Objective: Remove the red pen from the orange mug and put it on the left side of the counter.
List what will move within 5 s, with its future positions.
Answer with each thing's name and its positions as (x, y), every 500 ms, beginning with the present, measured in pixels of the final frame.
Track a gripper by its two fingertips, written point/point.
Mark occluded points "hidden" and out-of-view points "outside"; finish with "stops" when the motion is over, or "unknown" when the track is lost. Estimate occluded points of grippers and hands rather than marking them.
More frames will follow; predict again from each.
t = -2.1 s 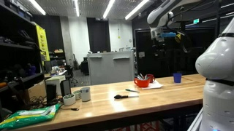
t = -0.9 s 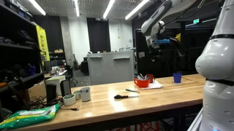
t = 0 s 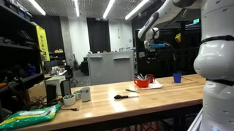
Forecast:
gripper: (157, 64)/(150, 66) (154, 67)/(147, 68) (149, 70)/(142, 71) (148, 72)/(141, 73) (148, 73)/(141, 74) (147, 73)/(140, 74) (146, 73)/(139, 74) (146, 74)/(139, 75) (146, 74)/(139, 75) (145, 74)/(139, 75) (144, 74)/(137, 76)

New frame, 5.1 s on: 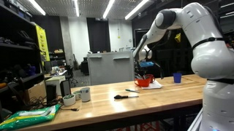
red pen: (143, 78) (143, 78) (143, 78) (143, 78) (143, 78) (143, 78) (144, 78) (144, 78) (144, 77) (142, 73) (139, 70)
gripper: (144, 74)/(137, 76) (143, 75)/(136, 76) (142, 75)/(135, 75) (142, 75)/(135, 75) (143, 75)/(136, 75) (141, 76)/(138, 76) (140, 76)/(139, 76) (140, 75)/(140, 76) (141, 73)/(140, 74) (140, 70)/(140, 71) (136, 67)/(135, 67)

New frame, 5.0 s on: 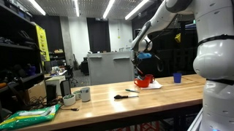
red pen: (139, 70) (137, 74) (140, 77) (139, 77) (136, 78) (133, 79) (130, 81) (124, 82) (118, 84) (116, 87) (116, 87)
gripper: (136, 67)/(135, 67) (132, 74)/(132, 74) (137, 76)/(136, 76) (136, 75)/(135, 75) (134, 76)/(133, 76) (132, 77)/(132, 78) (126, 79)/(125, 79) (117, 80)/(117, 80) (114, 83)/(114, 84) (112, 86)/(112, 87) (112, 87)/(110, 88)

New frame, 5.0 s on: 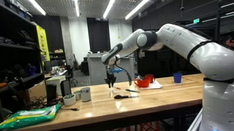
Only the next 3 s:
gripper: (112, 87)/(110, 88) (115, 84)/(109, 85) (116, 83)/(109, 85) (116, 84)/(109, 86) (118, 78)/(111, 80) (125, 72)/(118, 72) (137, 70)/(128, 69)

